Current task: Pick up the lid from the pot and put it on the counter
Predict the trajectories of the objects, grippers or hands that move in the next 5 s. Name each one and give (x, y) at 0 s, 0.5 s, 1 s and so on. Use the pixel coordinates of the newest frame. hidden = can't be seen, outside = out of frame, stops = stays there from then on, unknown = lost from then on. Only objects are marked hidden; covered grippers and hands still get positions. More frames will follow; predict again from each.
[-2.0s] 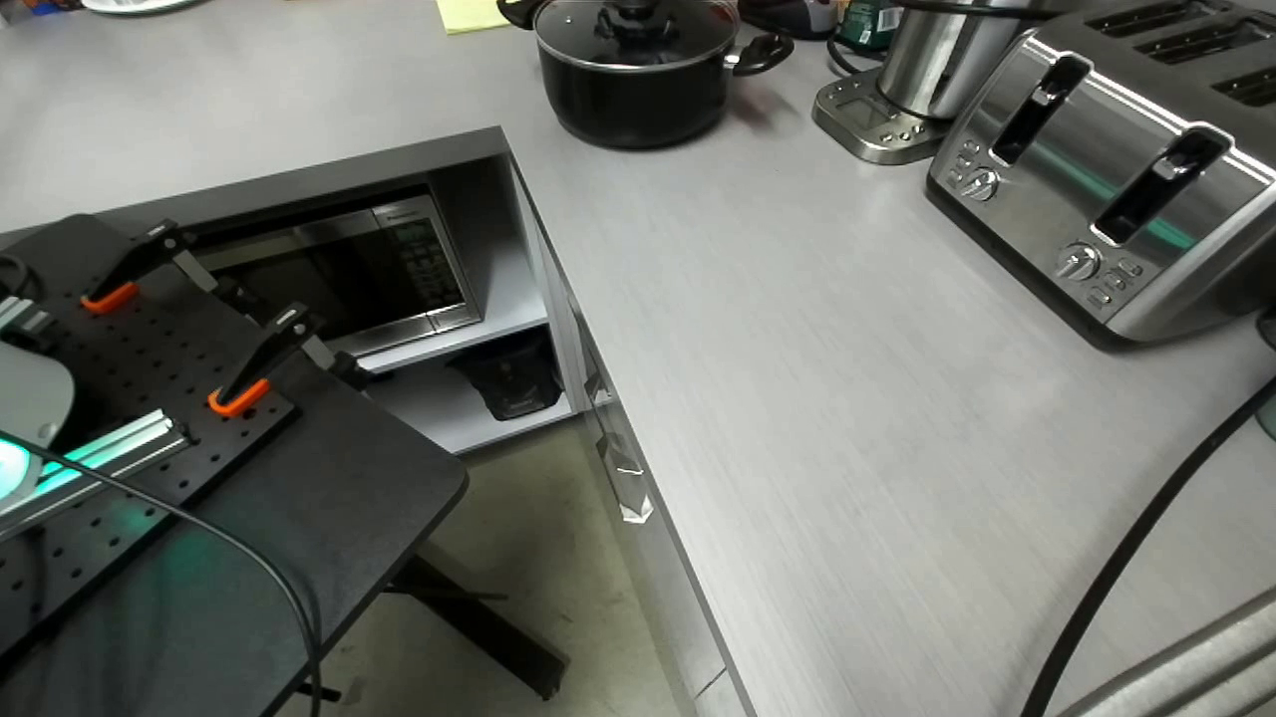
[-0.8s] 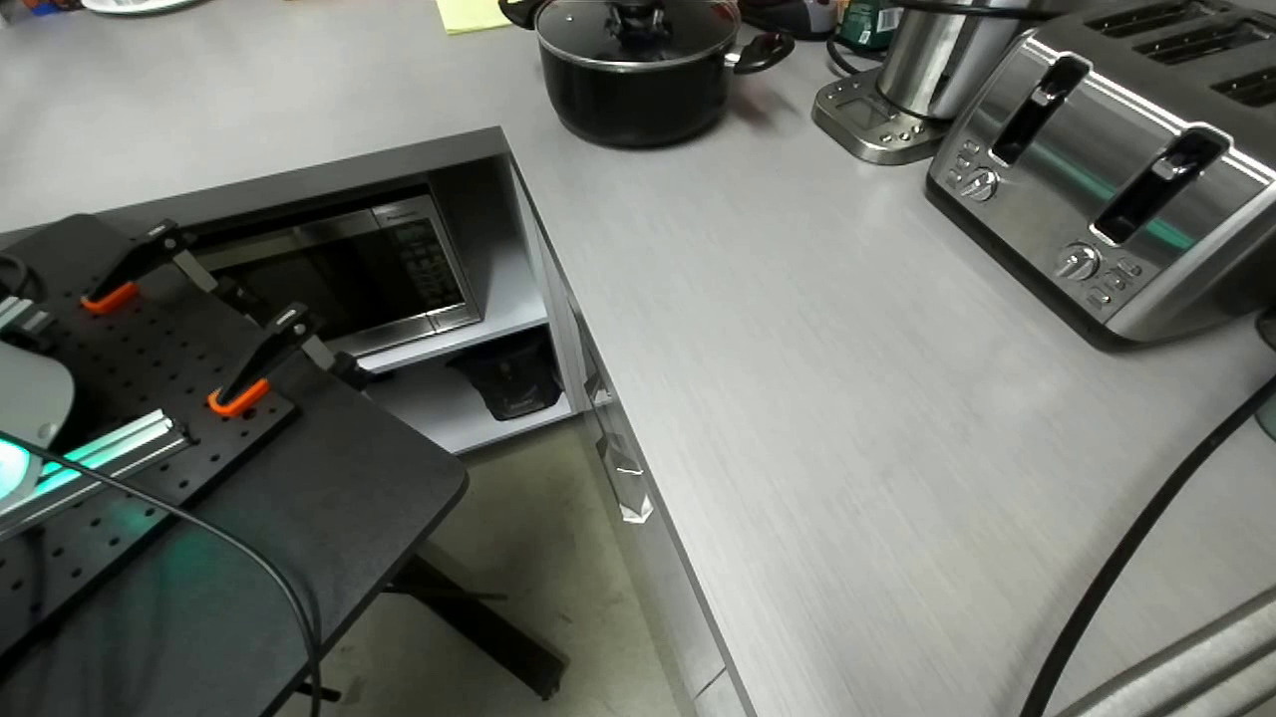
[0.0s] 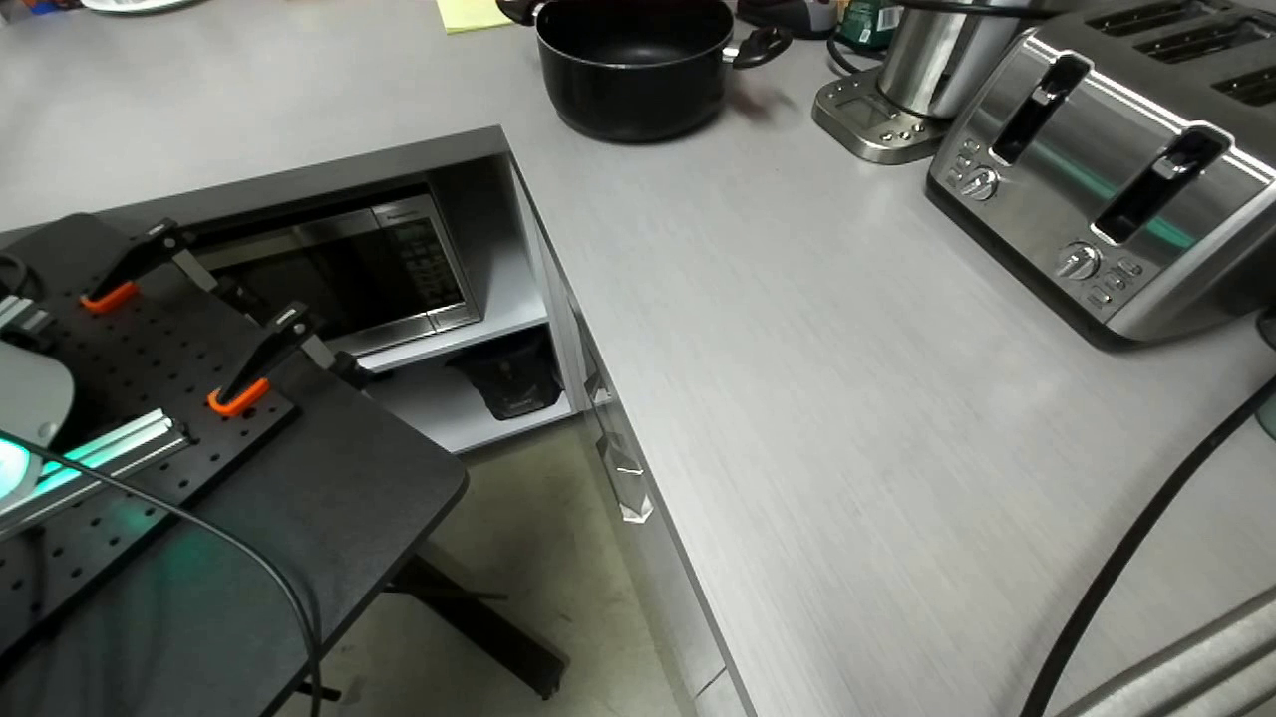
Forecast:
glass pot lid with black knob: hidden hidden hidden hidden (377, 20) (389, 35) (402, 50) (407, 63) stops

